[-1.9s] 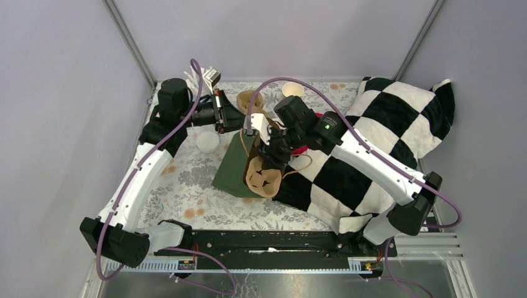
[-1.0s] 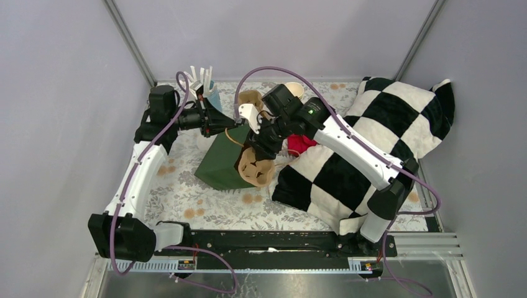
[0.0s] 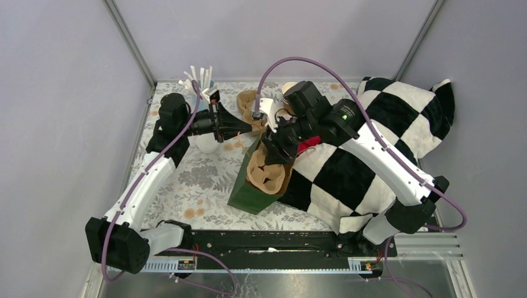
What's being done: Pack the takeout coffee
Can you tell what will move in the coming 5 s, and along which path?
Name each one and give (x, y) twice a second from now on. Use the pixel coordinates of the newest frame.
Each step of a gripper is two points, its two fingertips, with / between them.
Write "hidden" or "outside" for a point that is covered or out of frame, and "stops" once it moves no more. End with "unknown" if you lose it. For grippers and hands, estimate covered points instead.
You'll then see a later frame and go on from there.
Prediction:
green paper bag: (259, 176) (254, 170) (244, 169) (244, 169) (245, 169) (247, 168) (245, 167) (246, 165) (247, 167) (248, 167) (237, 169)
cardboard cup carrier: (268, 167) (251, 159) (243, 152) (243, 153) (245, 156) (250, 163) (255, 167) (259, 159) (261, 153) (261, 151) (267, 161)
robot's left gripper: (252, 125)/(252, 125) (232, 132)/(236, 123) (204, 132)/(222, 118) (220, 152)/(231, 147) (227, 147)/(228, 147) (237, 144)/(237, 144) (238, 142)/(238, 142) (242, 144)/(242, 144) (245, 145)/(245, 145) stops
robot's right gripper: (266, 162)/(269, 152) (250, 157)/(254, 148) (242, 147)/(246, 138) (242, 149)/(245, 139) (244, 154)/(247, 144) (249, 158)/(251, 148) (255, 169)/(257, 160) (259, 152)/(263, 142) (262, 150)/(267, 141) (263, 148)/(269, 139) (269, 157)/(273, 147)

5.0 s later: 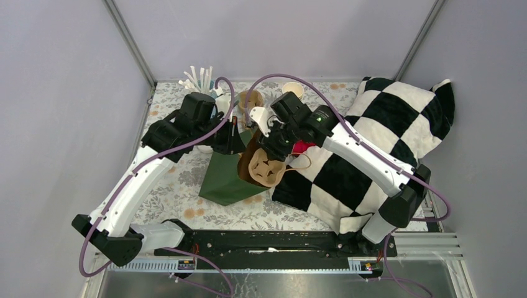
green paper bag: (236, 170) (235, 172) (232, 173) (232, 174) (234, 187) (231, 194) (245, 164) (257, 172) (255, 173) (256, 170) (258, 169)
cardboard cup carrier: (268, 162) (264, 165) (264, 167) (266, 170) (265, 169) (270, 173) (272, 175) (266, 171) (264, 165) (264, 159) (264, 157)
robot's left gripper: (245, 148)/(245, 148) (247, 148)/(247, 148) (247, 147)/(247, 147) (247, 145)/(247, 145) (253, 153)/(253, 153) (257, 150)/(257, 150) (259, 144)/(259, 144) (251, 150)/(251, 150) stops
robot's right gripper: (269, 158)/(273, 148) (264, 161)/(266, 150) (265, 164)/(267, 153) (264, 167)/(266, 156) (261, 167)/(261, 157) (268, 175)/(267, 165) (270, 175)/(270, 166) (265, 172)/(265, 164) (260, 164)/(260, 156) (262, 157)/(262, 147) (264, 155)/(265, 145)

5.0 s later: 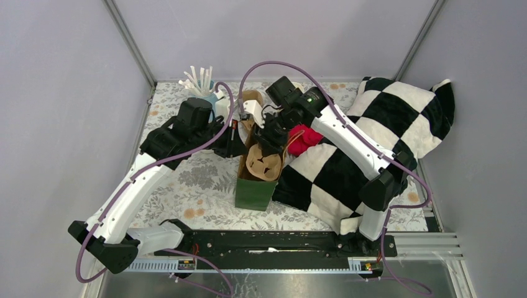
green paper bag: (259, 169) (258, 166) (257, 168) (254, 169) (254, 169) (254, 166) (254, 165) (254, 164) (248, 156) (239, 146) (243, 158)
cardboard cup carrier: (264, 157) (263, 158) (259, 160) (255, 163) (256, 166) (258, 168) (258, 170) (258, 170) (251, 165) (242, 157) (243, 167)
robot's left gripper: (247, 150)/(247, 150) (242, 146)/(242, 146) (241, 146)/(241, 146) (240, 148)/(240, 148) (241, 147)/(241, 147) (239, 143)/(245, 144) (225, 131)/(244, 130) (222, 129)/(234, 127) (226, 125)/(226, 125) (220, 109)/(220, 109) (235, 121)/(235, 121)
robot's right gripper: (264, 155)/(265, 145) (264, 157)/(267, 147) (264, 158)/(269, 148) (259, 164)/(267, 151) (258, 164)/(267, 150) (250, 152)/(268, 132) (259, 112)/(287, 101) (261, 140)/(285, 130) (268, 137)/(271, 136) (255, 126)/(255, 126) (247, 144)/(247, 144)

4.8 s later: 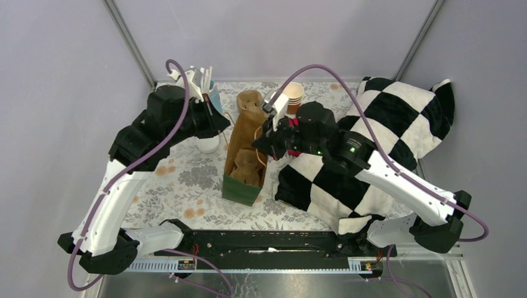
green paper bag: (245, 158) (237, 157) (235, 153) (231, 144) (228, 140) (234, 154) (239, 146) (249, 151) (262, 145) (246, 159) (247, 161)
cardboard cup carrier: (246, 167) (237, 168) (234, 166) (233, 156) (230, 151) (233, 163) (241, 157) (252, 158) (264, 157) (250, 167) (254, 167)
robot's left gripper: (229, 121)/(229, 121) (231, 130)/(231, 130) (232, 129)/(232, 129) (215, 100)/(215, 100) (210, 97)/(210, 97) (212, 139)/(212, 139) (209, 101)/(209, 101) (228, 121)/(228, 121) (219, 113)/(219, 113) (224, 128)/(224, 128) (188, 122)/(214, 115)
robot's right gripper: (252, 143)/(252, 143) (238, 151)/(238, 151) (234, 156)/(234, 156) (231, 124)/(231, 124) (235, 117)/(235, 117) (242, 142)/(242, 142) (246, 107)/(246, 107) (249, 125)/(249, 125) (255, 111)/(255, 111) (258, 122)/(258, 122) (255, 136)/(255, 136)

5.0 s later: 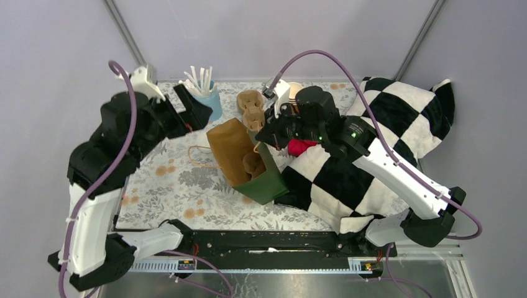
green paper bag: (247, 161) (246, 162) (246, 164) (245, 165) (245, 165) (239, 166) (235, 167) (226, 170) stops
cardboard cup carrier: (254, 167) (254, 167) (254, 168) (254, 168) (254, 168) (246, 172) (235, 178) (229, 177) stops
robot's left gripper: (185, 116)/(212, 108) (198, 123)/(221, 121) (205, 114)/(227, 116) (218, 122)/(231, 126) (226, 126)/(233, 128) (223, 130)/(223, 130) (200, 145)/(201, 145) (185, 153)/(190, 151) (181, 149)/(193, 145) stops
robot's right gripper: (256, 136)/(256, 136) (256, 137)/(256, 137) (256, 138)/(256, 138) (254, 138)/(254, 138) (254, 137)/(254, 137) (249, 138)/(260, 123) (276, 101)/(300, 92) (268, 124)/(290, 117) (267, 129)/(287, 120) stops

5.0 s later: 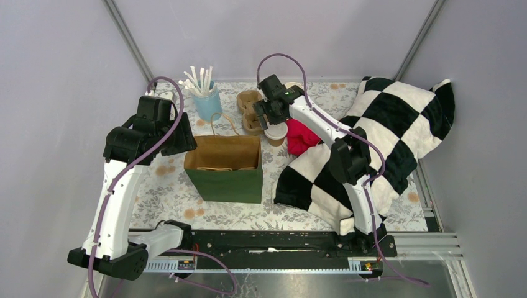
green paper bag: (226, 169) (226, 169) (226, 169) (226, 169) (226, 169) (226, 169) (224, 166) (232, 160) stops
cardboard cup carrier: (228, 177) (228, 177) (228, 177) (228, 177) (228, 177) (228, 177) (227, 174) (226, 165) stops
coffee cup with white lid: (276, 133) (276, 133) (277, 132) (279, 129) (287, 124) (288, 123) (272, 139) (253, 156) (248, 158) (244, 162) (243, 165)
robot's left gripper: (181, 147)/(195, 144) (181, 147)/(196, 144) (180, 147)/(197, 143) (178, 147)/(198, 142) (178, 147)/(195, 143) (182, 149)/(194, 147) (192, 143)/(192, 143) (207, 139)/(207, 139) (209, 141)/(209, 141) (208, 140)/(208, 140) (214, 137)/(214, 137)
robot's right gripper: (266, 128)/(285, 120) (266, 130)/(285, 122) (268, 129)/(285, 122) (270, 127)/(287, 120) (277, 118)/(297, 111) (286, 118)/(306, 108) (275, 139)/(288, 123) (256, 160)/(265, 137) (248, 165)/(255, 140) (243, 177)/(247, 152) (242, 172)/(245, 147)

